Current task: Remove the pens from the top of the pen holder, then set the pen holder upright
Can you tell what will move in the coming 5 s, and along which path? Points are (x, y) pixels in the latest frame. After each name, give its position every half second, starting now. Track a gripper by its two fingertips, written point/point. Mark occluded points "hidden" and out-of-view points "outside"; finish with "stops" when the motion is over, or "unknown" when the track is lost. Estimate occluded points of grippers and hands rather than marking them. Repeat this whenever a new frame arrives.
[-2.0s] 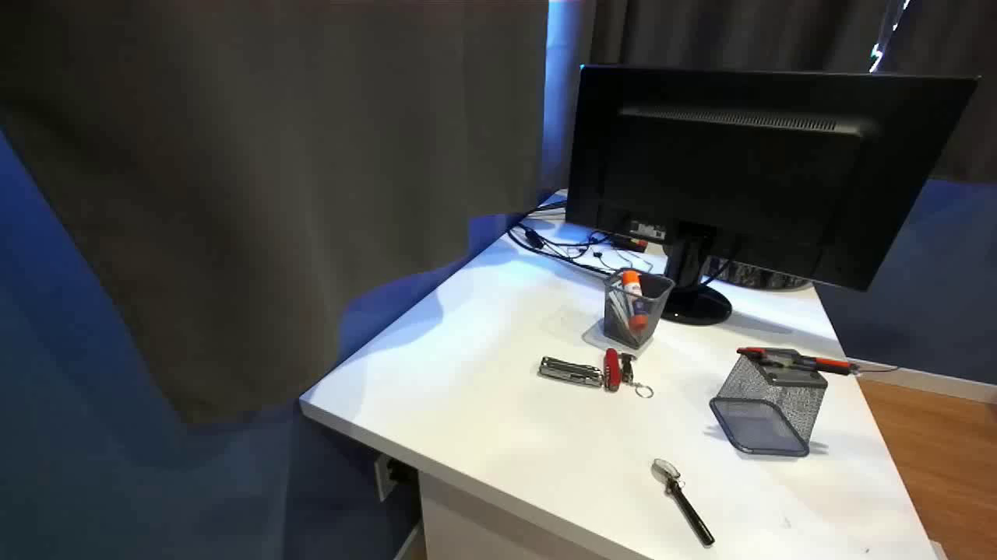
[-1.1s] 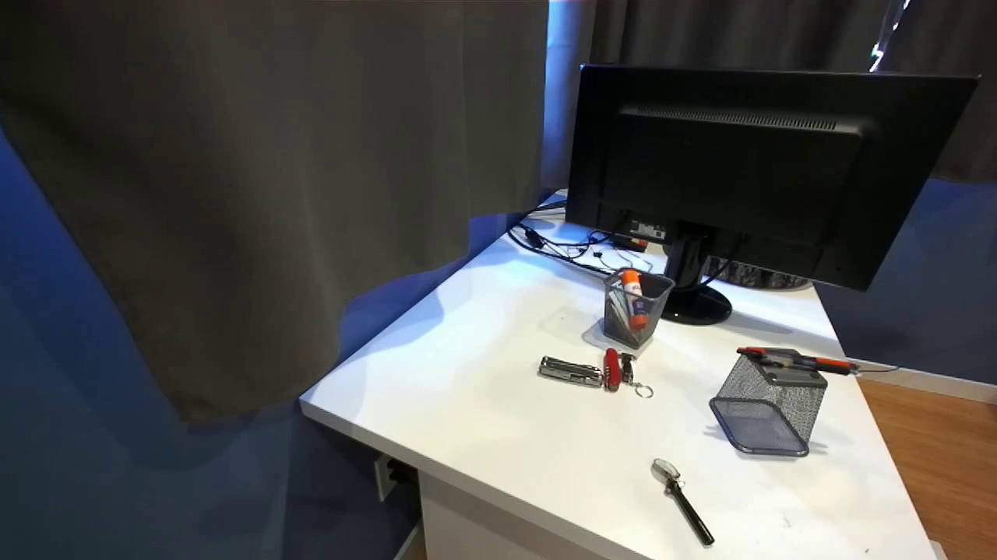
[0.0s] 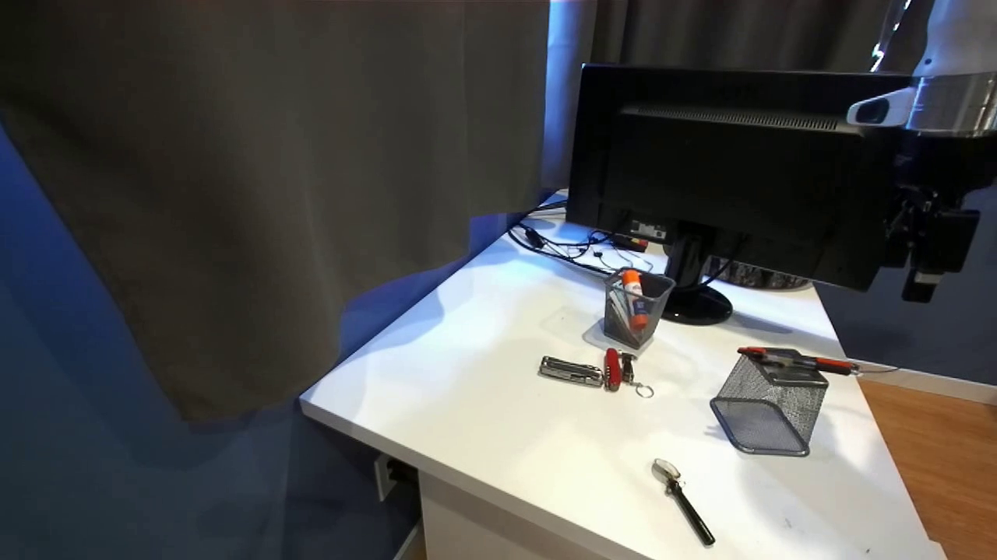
gripper: (893, 266)/(914, 298) (877, 270)/(902, 302) (814, 285)/(844, 312) (797, 307)/(833, 338) (782, 318)/(817, 356) (782, 328)/(820, 367) (787, 342)/(816, 371) (786, 342)/(822, 378) (784, 343)/(819, 380) (782, 349)/(806, 374) (783, 349)/(805, 372)

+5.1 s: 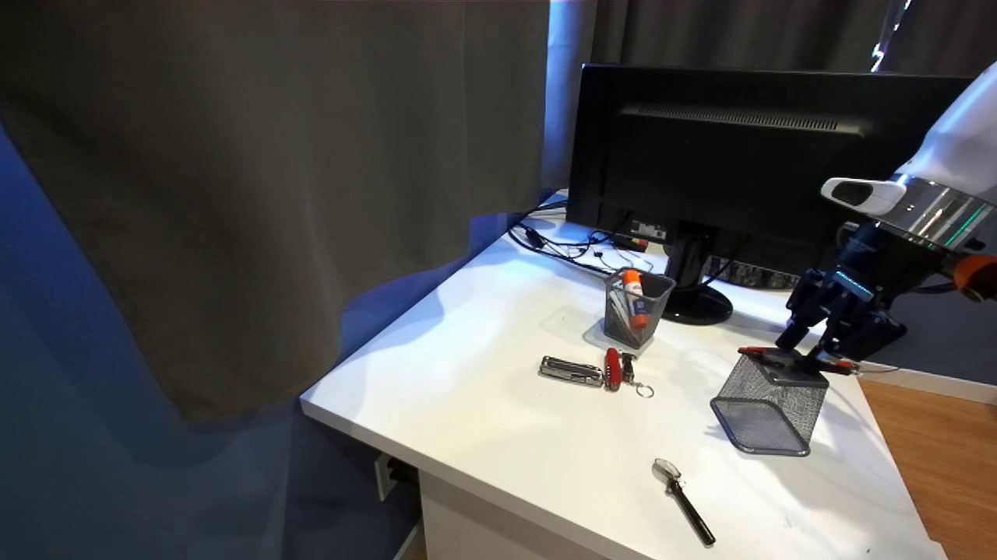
red pen: (799, 359) (800, 354) (800, 349) (802, 338) (814, 310) (825, 313) (800, 343) (784, 350) (773, 351) stops
black pen: (801, 364) (797, 360) (793, 356) (791, 345) (804, 316) (818, 320) (794, 353) (778, 361) (773, 367) stops
gripper: (783, 349)/(805, 372) (780, 349)/(801, 372) (784, 354)/(790, 361) (783, 347)/(789, 353) (795, 307)/(799, 313) (810, 316)/(812, 322) (787, 349)/(790, 354) (772, 357)/(773, 362) (767, 334)/(766, 349) (802, 305)/(780, 323) (835, 315)/(805, 328)

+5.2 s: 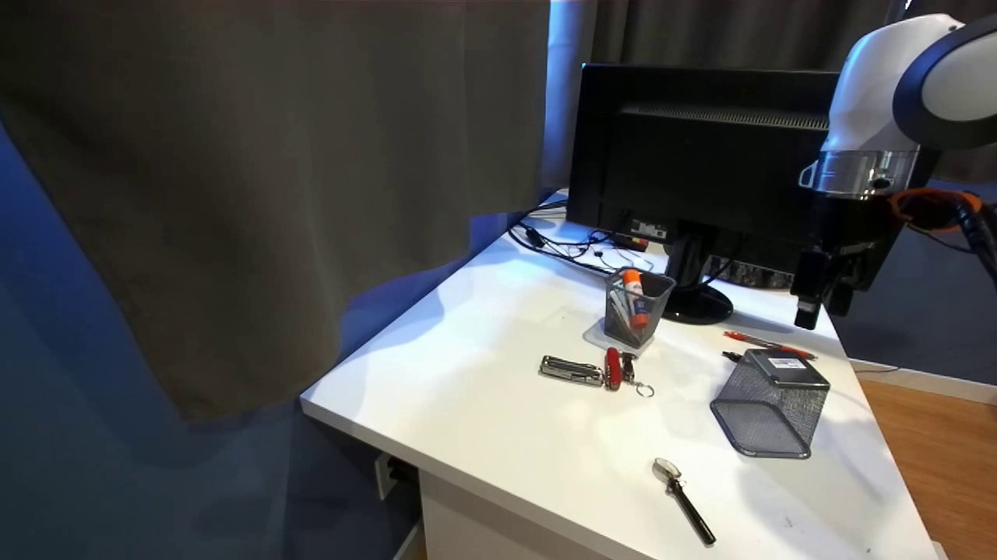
empty mesh pen holder: (771, 404) (771, 404) (771, 404) (771, 404) (771, 404) (769, 404) (760, 399) (744, 390) (734, 383) (742, 385) (747, 384)
gripper: (836, 315)/(806, 328) (835, 324)/(794, 328) (819, 338)/(772, 335) (804, 350)/(752, 344) (795, 360)/(742, 354) (793, 370)/(741, 365) (783, 367)/(743, 362) (754, 346)/(731, 344) (734, 341)/(723, 344) (749, 341)/(750, 349) (747, 336)/(758, 347)

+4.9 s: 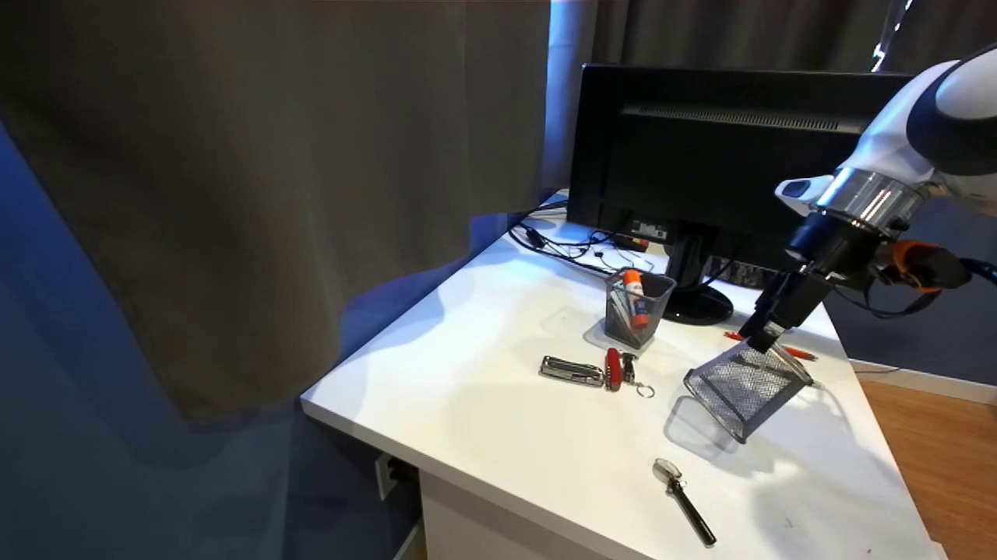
gripper: (747, 340)/(755, 350) (749, 330)/(764, 345) (738, 332)/(753, 350) (752, 348)/(767, 367) (778, 364)/(797, 389) (786, 327)/(783, 340) (786, 315)/(752, 324) (790, 341)/(730, 346) (775, 351)/(706, 353) (791, 357)/(722, 363) (792, 360)/(718, 368)

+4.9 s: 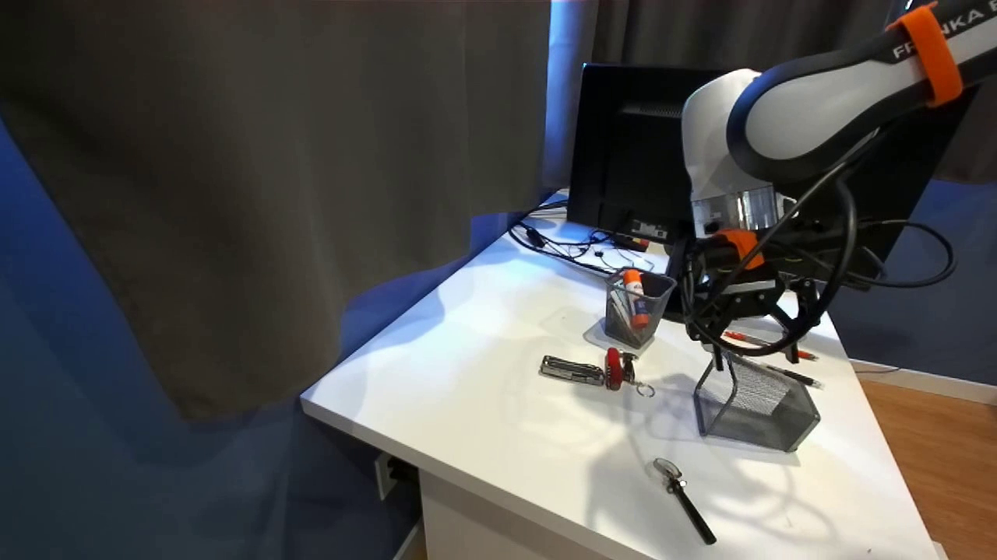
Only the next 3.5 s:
empty mesh pen holder: (754, 403) (755, 402) (768, 392) (745, 384) (727, 379) stops
gripper: (790, 361)/(723, 368) (777, 368)/(726, 374) (763, 352)/(748, 353) (760, 334)/(756, 335) (735, 338)/(732, 338) (748, 336)/(734, 339) (797, 281)/(772, 291) (858, 218)/(845, 232)

